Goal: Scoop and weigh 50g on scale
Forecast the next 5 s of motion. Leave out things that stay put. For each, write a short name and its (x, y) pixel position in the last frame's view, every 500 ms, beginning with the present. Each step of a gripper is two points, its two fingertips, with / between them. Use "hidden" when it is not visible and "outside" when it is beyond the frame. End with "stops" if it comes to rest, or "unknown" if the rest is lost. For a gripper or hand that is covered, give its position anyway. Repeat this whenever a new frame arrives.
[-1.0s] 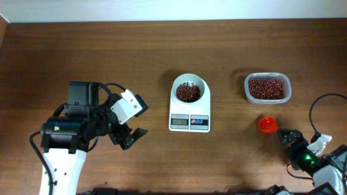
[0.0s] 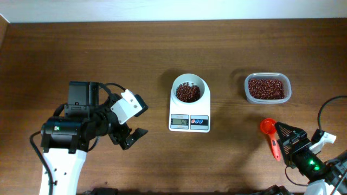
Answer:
robot's left gripper: (131, 107)/(147, 132) (131, 107)/(147, 132) (131, 107)/(147, 132) (131, 107)/(147, 132) (131, 107)/(147, 132) (131, 107)/(147, 132) (131, 107)/(147, 132) (115, 105)/(141, 123) (99, 115)/(129, 121) (100, 116)/(129, 121) (97, 118)/(127, 119)
robot's right gripper: (276, 124)/(278, 139) (269, 131)/(277, 149) (246, 115)/(272, 114) (249, 121)/(278, 115) (252, 116)/(280, 115) (254, 117)/(283, 117) stops

